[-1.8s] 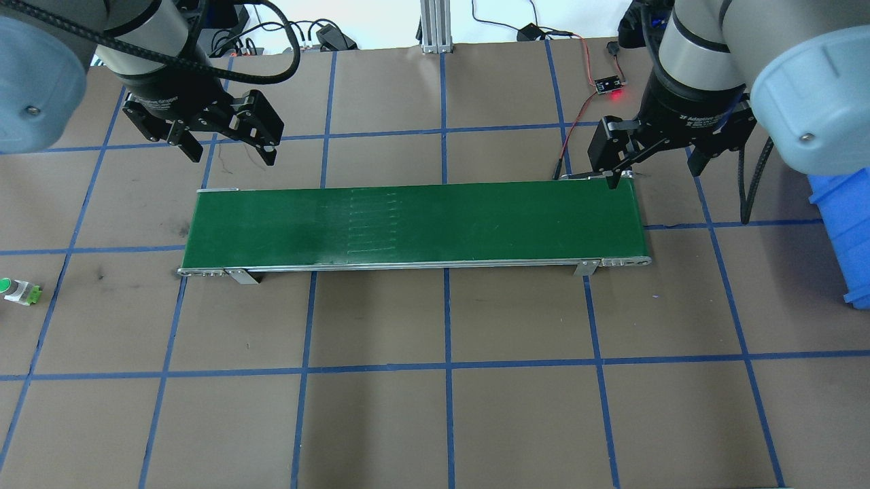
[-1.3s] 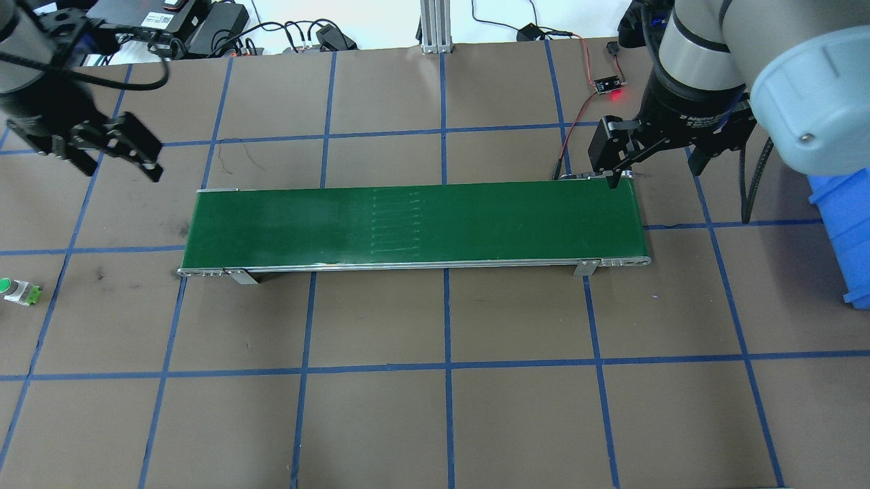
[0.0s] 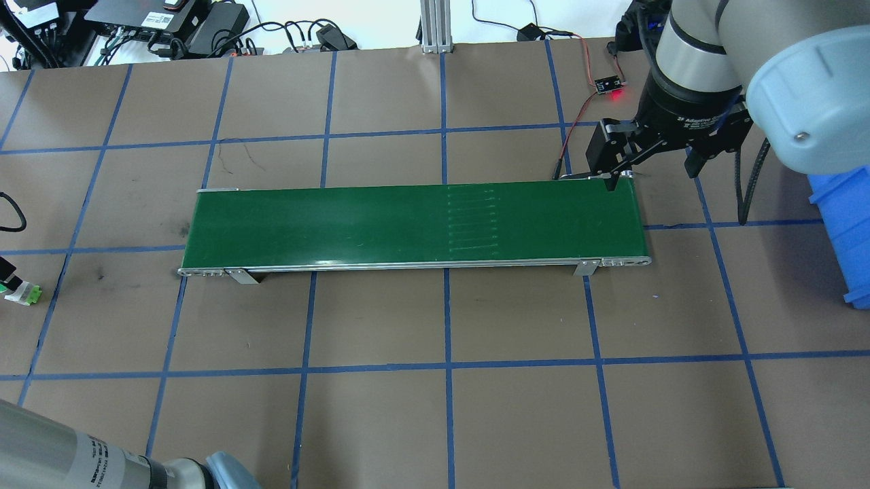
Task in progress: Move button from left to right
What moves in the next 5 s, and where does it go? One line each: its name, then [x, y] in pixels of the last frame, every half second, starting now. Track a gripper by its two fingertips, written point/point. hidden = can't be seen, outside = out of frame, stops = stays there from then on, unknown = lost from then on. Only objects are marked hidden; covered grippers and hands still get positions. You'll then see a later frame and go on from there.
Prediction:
green push button with white body: [19, 291] [19, 291] [19, 291] [14, 289] [13, 254] [93, 206] [152, 200] [176, 207] [194, 213] [206, 209] [230, 207]
robot's left gripper: outside/[8, 286] outside/[23, 291] [14, 292]/[26, 295] [14, 292]/[14, 292] outside [95, 202]/[95, 202] [157, 198]/[157, 198] [188, 208]/[188, 208] [193, 214]/[204, 214] [175, 206]/[224, 203] [193, 184]/[247, 182]

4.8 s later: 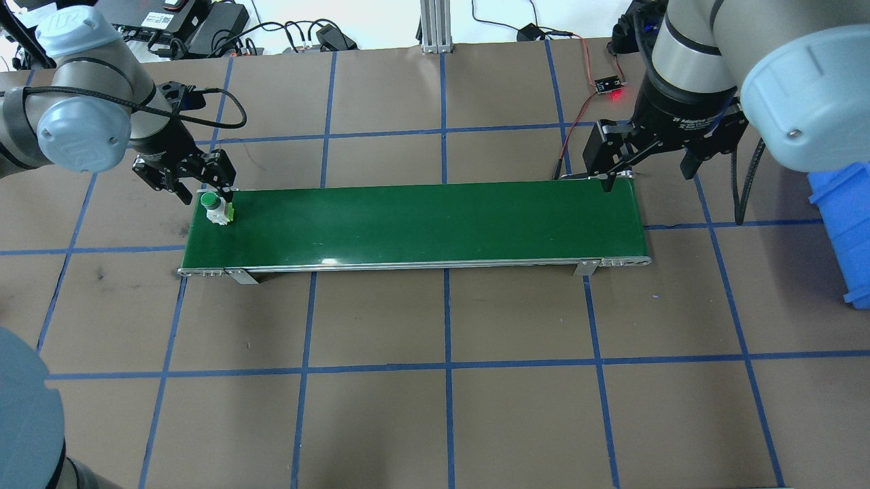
green push button with white body: [217, 208] [245, 206] [276, 206] [305, 205] [330, 205] [361, 203] [391, 203] [420, 202] [448, 201] [479, 200] [509, 200]
robot's left gripper: [184, 196]/[234, 194] [194, 167]/[255, 167] [171, 160]/[241, 163] [161, 177]/[233, 180] [159, 177]/[232, 180] stops
robot's right gripper: [608, 184]/[684, 173] [608, 183]/[684, 172] [612, 175]/[688, 164] [606, 180]/[678, 169] [588, 171]/[652, 162] [557, 168]/[612, 167] [566, 166]/[620, 173] [548, 164]/[602, 178] [532, 161]/[585, 177] [505, 165]/[558, 180] [491, 179]/[542, 192]

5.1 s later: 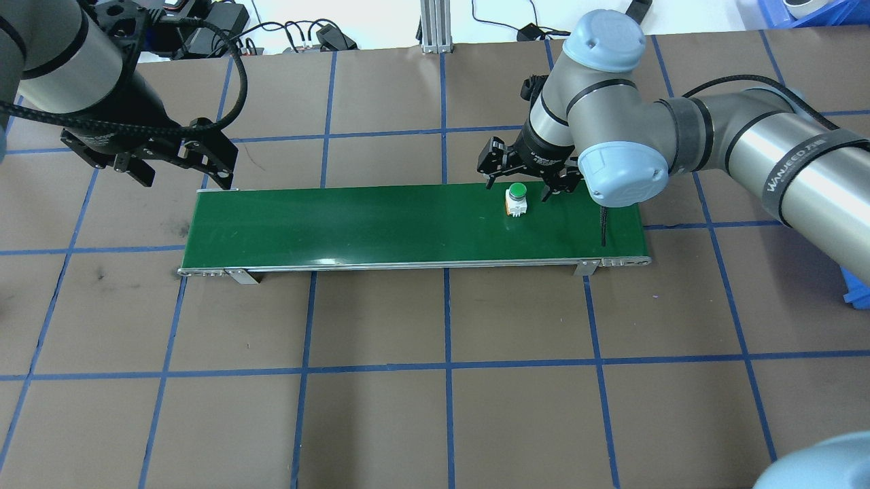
green push button with white body: [517, 200] [540, 200] [568, 195] [651, 156] [787, 141] hidden hidden hidden hidden hidden hidden
robot's left gripper: [152, 179]/[226, 182] [154, 186]/[226, 190] [148, 202]/[222, 207] [138, 201]/[212, 210] [131, 182]/[206, 193] [152, 182]/[224, 191] [159, 183]/[231, 193] [151, 182]/[224, 194] [159, 183]/[231, 194] [167, 183]/[238, 192] [186, 185]/[258, 193]
robot's right gripper: [492, 184]/[543, 196] [530, 203]/[547, 204] [566, 200]/[566, 200] [645, 159]/[645, 159] [804, 145]/[804, 145] outside outside outside outside outside [812, 163]/outside

